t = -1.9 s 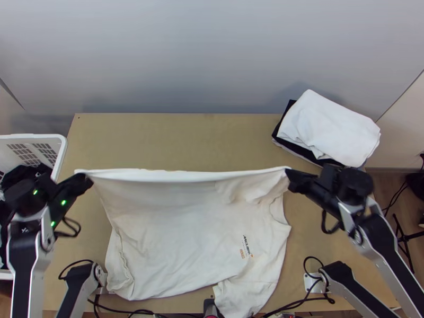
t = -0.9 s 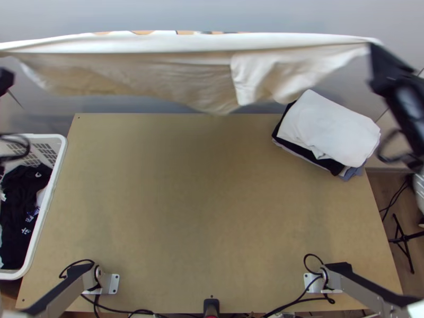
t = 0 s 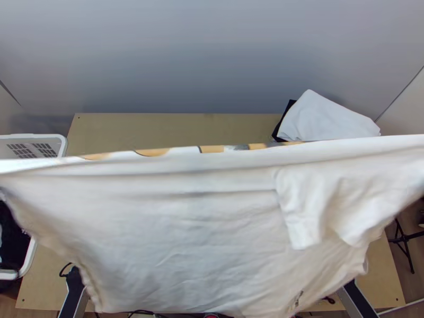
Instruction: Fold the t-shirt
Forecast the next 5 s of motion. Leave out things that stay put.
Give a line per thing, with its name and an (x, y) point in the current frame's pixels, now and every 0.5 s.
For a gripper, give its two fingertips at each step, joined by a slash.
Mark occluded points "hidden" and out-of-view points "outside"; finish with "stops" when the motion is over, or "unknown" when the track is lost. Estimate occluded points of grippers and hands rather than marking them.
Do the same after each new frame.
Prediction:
white printed t-shirt: (209, 227) (203, 222) (201, 218) (202, 204) (201, 196) (201, 199) (201, 205) stops
robot's left gripper: outside (77, 177)/(77, 177) (104, 157)/(104, 157) (111, 141)/(111, 141) (114, 139)/(114, 139) (114, 153)/(114, 153) (112, 164)/(112, 164) (114, 177)/(114, 177) (114, 179)/(114, 179) (104, 180)/(119, 178) (93, 187)/(105, 185)
robot's right gripper: outside (307, 153)/(307, 153) (277, 145)/(277, 145) (270, 128)/(271, 128) (268, 120)/(268, 120) (267, 131)/(267, 131) (268, 148)/(268, 148) (268, 159)/(268, 159) (271, 169)/(271, 169) (266, 173)/(287, 175) (275, 203)/(302, 207)

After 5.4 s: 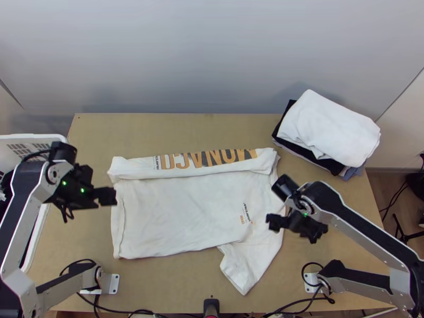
white printed t-shirt: (201, 207) (201, 207) (201, 207) (201, 207) (200, 206) (200, 206) (199, 206) (201, 203) (201, 198) (198, 191) (194, 183)
robot's left gripper: (97, 208)/(117, 205) (96, 228)/(116, 230) (96, 231)/(116, 235) (95, 237)/(112, 243) (101, 250)/(115, 258) (112, 256)/(118, 259) (116, 256)/(116, 256) (112, 249)/(112, 249) (111, 232)/(111, 232) (108, 209)/(108, 209) (105, 190)/(106, 190)
robot's right gripper: (276, 232)/(301, 236) (272, 247)/(288, 249) (273, 251)/(280, 251) (273, 251)/(274, 251) (272, 249)/(272, 249) (271, 247)/(271, 247) (273, 238)/(273, 238) (281, 233)/(281, 233) (280, 220)/(281, 220) (278, 203)/(278, 203) (273, 171)/(273, 171)

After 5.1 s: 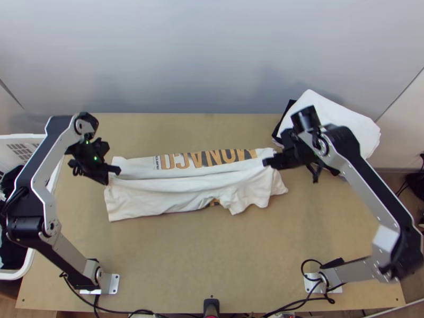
white printed t-shirt: (193, 182) (194, 177) (195, 174) (195, 174) (195, 174) (195, 174) (195, 174) (196, 174) (180, 173) (158, 171) (172, 168)
robot's left gripper: (105, 185)/(105, 185) (107, 168)/(107, 168) (110, 161)/(110, 161) (101, 149)/(116, 149) (95, 155)/(109, 145) (100, 174)/(109, 163) (107, 186)/(116, 177) (128, 185)/(138, 177) (121, 172)/(121, 171) (85, 161)/(86, 161) (142, 151)/(143, 150)
robot's right gripper: (271, 166)/(271, 166) (265, 146)/(265, 146) (261, 137)/(261, 137) (251, 126)/(273, 128) (267, 124)/(292, 132) (277, 129)/(290, 148) (279, 128)/(289, 149) (277, 132)/(288, 152) (275, 142)/(287, 161) (271, 148)/(284, 166) (272, 149)/(285, 167)

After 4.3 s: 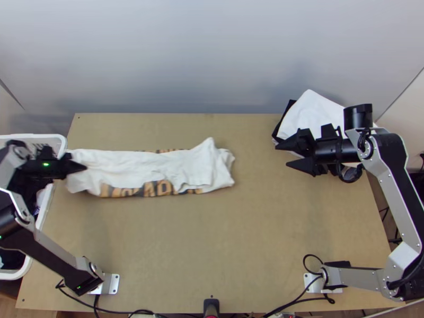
white printed t-shirt: (153, 172) (166, 169) (180, 167) (189, 165) (192, 165) (193, 165) (195, 165) (195, 165) (195, 165) (203, 155) (224, 129)
robot's left gripper: (88, 169)/(88, 168) (118, 153)/(119, 153) (171, 149)/(172, 149) (202, 158)/(205, 157) (210, 144)/(227, 142) (186, 123)/(203, 117) (151, 123)/(170, 117) (143, 121)/(162, 116) (141, 120)/(160, 115) (140, 120)/(159, 115) (132, 121)/(152, 115)
robot's right gripper: (273, 146)/(285, 165) (271, 148)/(284, 166) (274, 153)/(286, 171) (276, 159)/(288, 176) (268, 167)/(281, 183) (255, 172)/(270, 187) (229, 159)/(245, 166) (218, 157)/(235, 161) (218, 161)/(235, 166) (205, 166)/(220, 174) (199, 164)/(201, 165)

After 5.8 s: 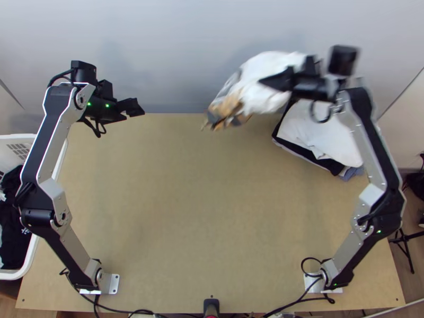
white printed t-shirt: (258, 88) (282, 91) (307, 93) (326, 100) (330, 113) (334, 117) (335, 117) (335, 119) (333, 120) stops
robot's left gripper: (125, 119)/(145, 114) (124, 117)/(144, 112) (124, 115)/(144, 110) (123, 115)/(143, 110) (125, 112)/(144, 108) (125, 109)/(145, 105) (125, 105)/(145, 101) (123, 103)/(143, 99) (127, 103)/(147, 98) (118, 101)/(139, 95) (94, 89)/(117, 82)
robot's right gripper: (258, 79)/(259, 81) (316, 59)/(316, 62) (327, 73)/(327, 75) (332, 91)/(333, 93) (349, 112)/(350, 114) (365, 120)/(381, 133) (411, 81)/outside (356, 97)/(381, 105) (348, 111)/(371, 120) (325, 85)/(350, 92) (325, 74)/(352, 79)

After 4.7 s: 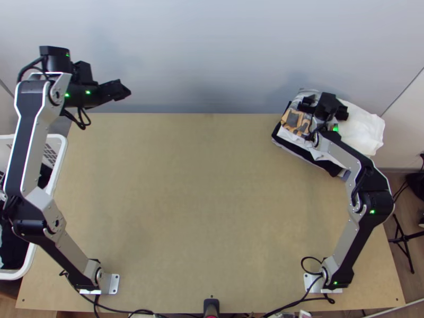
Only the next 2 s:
robot's left gripper: (112, 100)/(132, 93) (76, 81)/(102, 74) (18, 124)/(52, 116) (39, 164)/(70, 157) (66, 192)/(92, 186)
robot's right gripper: (314, 94)/(338, 99) (347, 52)/(379, 61) (399, 121)/outside (356, 175)/(387, 179) (319, 185)/(347, 187)

